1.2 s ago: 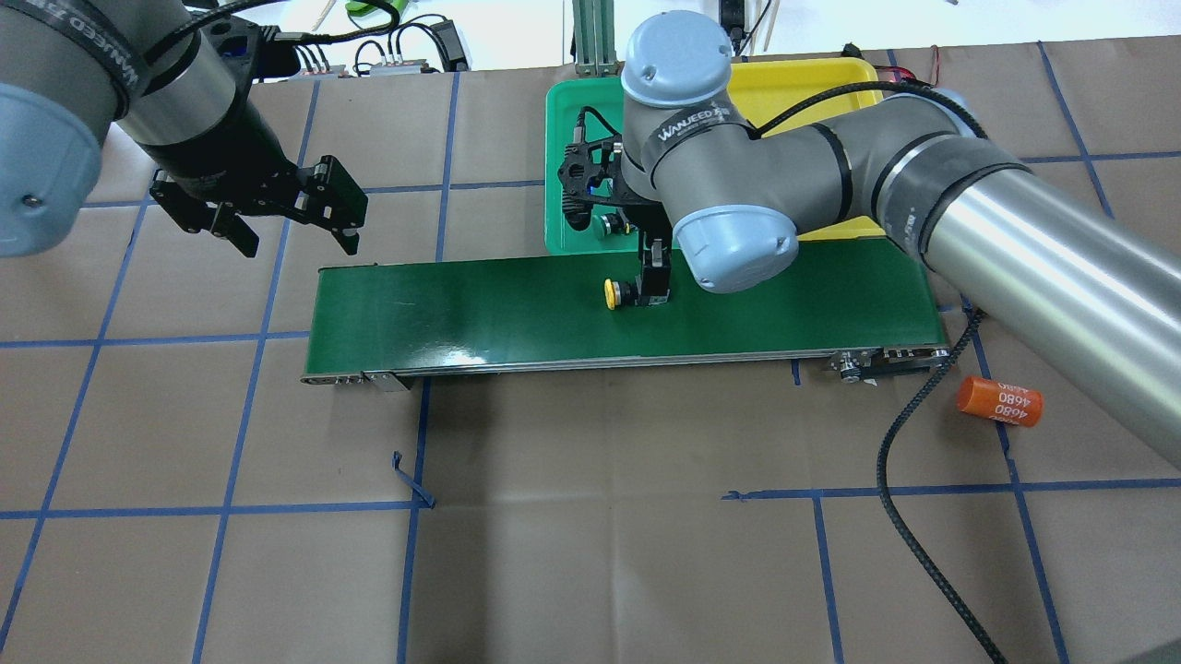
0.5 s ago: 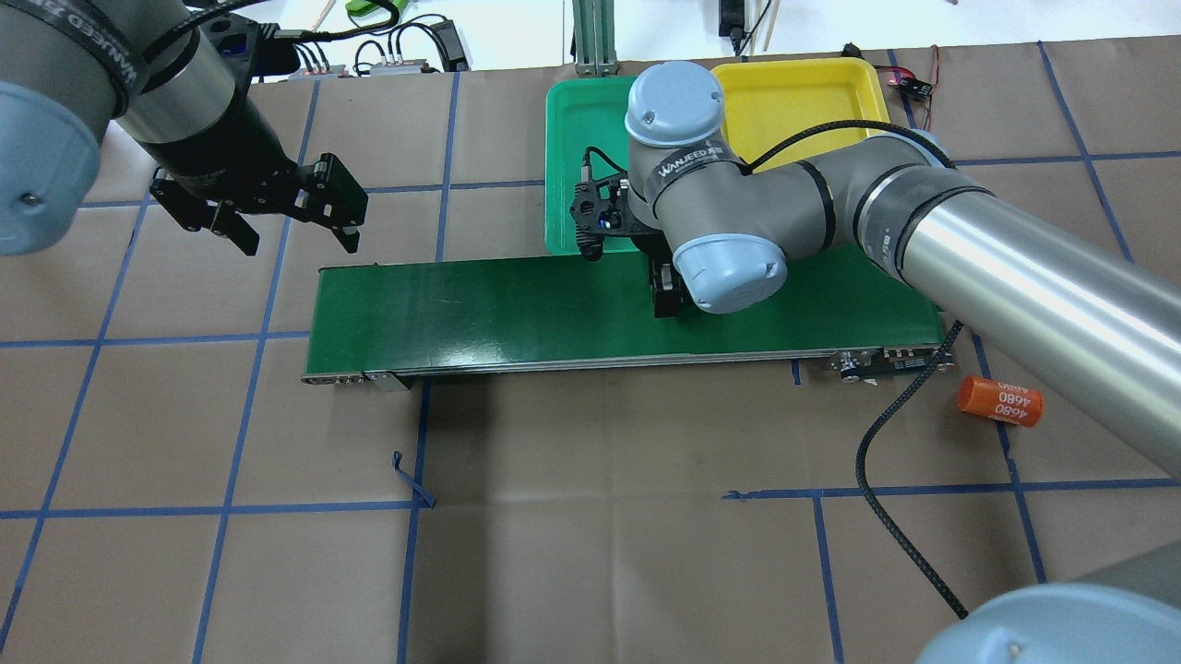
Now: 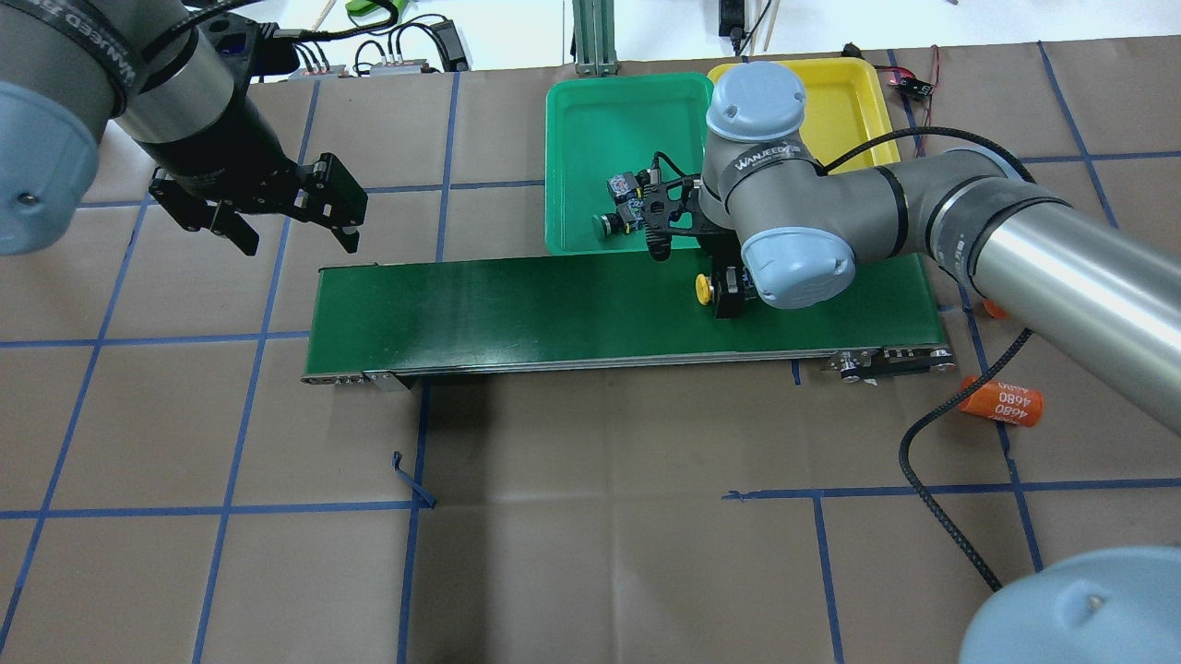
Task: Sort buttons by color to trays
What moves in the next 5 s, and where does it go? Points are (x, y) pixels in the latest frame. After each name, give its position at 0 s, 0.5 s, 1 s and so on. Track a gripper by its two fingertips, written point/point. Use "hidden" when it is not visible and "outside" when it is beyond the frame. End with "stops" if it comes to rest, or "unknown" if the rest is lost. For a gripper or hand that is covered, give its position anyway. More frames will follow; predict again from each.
yellow-capped push button: (721, 288) (762, 275) (791, 240) (808, 206) (796, 173) (783, 140) (779, 127) stops
robot's right gripper: (720, 310)/(716, 253) (761, 288)/(758, 267) (808, 235)/(804, 212) (813, 158)/(807, 137) (796, 144)/(790, 123) (804, 143)/(799, 90) (816, 171)/(836, 116) (830, 206)/(890, 157) (830, 171)/(915, 145) (818, 173)/(917, 172) (834, 191)/(938, 193)

